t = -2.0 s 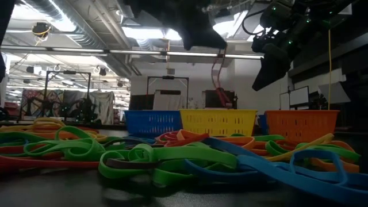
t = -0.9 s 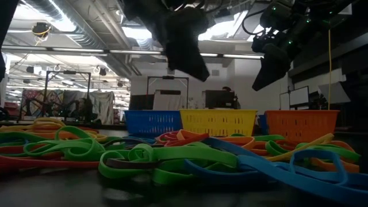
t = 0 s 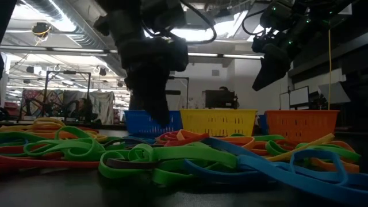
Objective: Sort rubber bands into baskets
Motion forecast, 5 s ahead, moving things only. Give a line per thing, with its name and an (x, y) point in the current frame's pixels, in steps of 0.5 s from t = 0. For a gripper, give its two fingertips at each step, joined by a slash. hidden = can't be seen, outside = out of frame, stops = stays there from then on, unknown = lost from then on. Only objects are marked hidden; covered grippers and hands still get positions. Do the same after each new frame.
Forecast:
green rubber band: hidden hidden hidden hidden hidden hidden hidden hidden (194, 100) (212, 69) (221, 55)
robot's left gripper: (165, 127)/(166, 124) (164, 134)/(164, 134) (167, 147)/(168, 148) (168, 134)/(168, 134) (183, 95)/(183, 95) (180, 100)/(181, 98) (171, 141)/(171, 141) (172, 142)/(172, 142) (190, 96)/(191, 96) (210, 65)/(210, 65) (219, 53)/(219, 53)
robot's right gripper: (253, 88)/(255, 90) (253, 88)/(255, 90) (254, 88)/(255, 90) (253, 88)/(255, 90) (253, 87)/(255, 89) (252, 87)/(254, 88) (251, 86)/(253, 88) (251, 86)/(253, 88) (246, 77)/(246, 82) (236, 53)/(233, 61) (234, 45)/(230, 52)

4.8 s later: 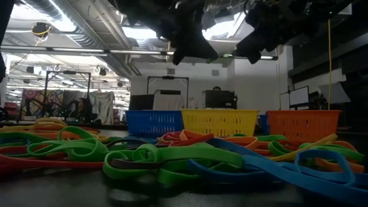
green rubber band: (220, 58) (224, 50) (227, 45) (246, 75) (264, 94) (278, 109) hidden hidden hidden hidden hidden
dark brown rubber band: hidden hidden hidden hidden hidden hidden hidden hidden hidden (115, 132) (143, 122)
robot's left gripper: (217, 56)/(217, 56) (222, 47)/(222, 47) (223, 45)/(223, 45) (212, 63)/(216, 56) (194, 82)/(197, 76) (135, 105)/(137, 102) (105, 123)/(108, 123) (92, 139)/(95, 139) (95, 143)/(95, 143) (124, 133)/(124, 133) (179, 105)/(179, 105)
robot's right gripper: (236, 46)/(232, 54) (233, 44)/(229, 50) (232, 45)/(232, 46) (243, 72)/(243, 72) (274, 97)/(274, 97) (276, 107)/(277, 107) (276, 108)/(277, 107) (276, 108)/(277, 107) (276, 108)/(277, 107) (275, 107)/(275, 107) (256, 92)/(256, 97)

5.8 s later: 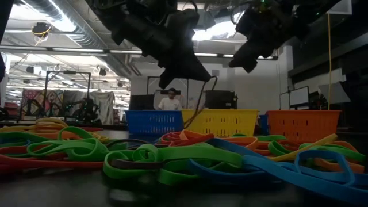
dark brown rubber band: (200, 104) (204, 103) (213, 105) (211, 105) (216, 79) (226, 87) hidden hidden hidden hidden hidden
robot's left gripper: (209, 78)/(209, 78) (212, 73)/(212, 73) (214, 71)/(214, 71) (213, 72)/(213, 72) (208, 79)/(212, 71) (206, 81)/(210, 73) (202, 86)/(205, 78) (202, 86)/(205, 78) (184, 94)/(187, 87) (160, 117)/(163, 114) (164, 140)/(169, 139)
robot's right gripper: (233, 58)/(229, 66) (221, 66)/(218, 74) (217, 86)/(217, 92) (217, 81)/(217, 82) (219, 54)/(219, 54) (227, 62)/(227, 62) (226, 83)/(226, 83) (228, 88)/(228, 89) stops

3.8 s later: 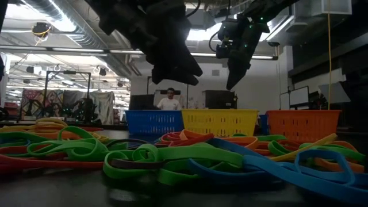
blue rubber band: (156, 141) (156, 141) (156, 141) (160, 133) (168, 115) (176, 96) (169, 83) hidden hidden hidden hidden
robot's left gripper: (197, 82)/(200, 73) (167, 111)/(170, 106) (167, 130)/(171, 127) (163, 146)/(166, 148) (167, 144)/(167, 144) (183, 88)/(183, 88) (178, 68)/(178, 68) (163, 82)/(163, 82) (164, 99)/(166, 100) (166, 100)/(168, 102) (168, 100)/(170, 102)
robot's right gripper: (228, 88)/(229, 89) (228, 88)/(229, 89) (228, 88)/(228, 89) (228, 87)/(228, 89) (229, 88)/(229, 89) (238, 76)/(238, 79) (242, 51)/(239, 57) (255, 31)/(245, 41) (269, 90)/(257, 94) (271, 119)/(260, 120) (287, 143)/(276, 141)

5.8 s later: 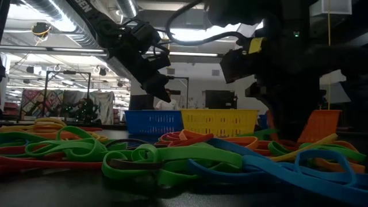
green rubber band: (262, 135) (262, 88) (267, 83) (274, 102) hidden hidden hidden hidden hidden hidden hidden
robot's left gripper: (168, 100)/(170, 102) (168, 100)/(170, 102) (171, 97)/(173, 98) (172, 72)/(174, 72) (146, 76)/(144, 71) (146, 82)/(145, 76) (104, 104)/(98, 99) (101, 124)/(95, 122) (101, 128)/(95, 127) (100, 140)/(92, 141) (99, 138)/(97, 138)
robot's right gripper: (287, 147)/(286, 146) (279, 85)/(278, 85) (280, 84)/(280, 84) (283, 103)/(283, 103) (277, 103)/(276, 102) (274, 103)/(272, 101) (272, 102)/(270, 101) stops

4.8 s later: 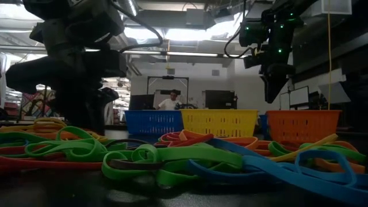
red rubber band: (84, 130) (97, 125) (159, 92) (184, 84) (199, 82) (202, 87) (204, 96) hidden hidden hidden hidden
robot's left gripper: (99, 140)/(92, 141) (115, 123)/(114, 123) (180, 79)/(180, 79) (198, 53)/(198, 53) (196, 51)/(196, 51) (205, 61)/(206, 61) (210, 78)/(210, 78) (208, 82)/(212, 77) (180, 78)/(180, 70) (112, 107)/(97, 104) (107, 117)/(88, 119)
robot's right gripper: (269, 102)/(268, 101) (269, 102)/(267, 101) (263, 101)/(261, 100) (255, 98)/(254, 98) (249, 95)/(249, 97) (242, 93)/(243, 94) stops

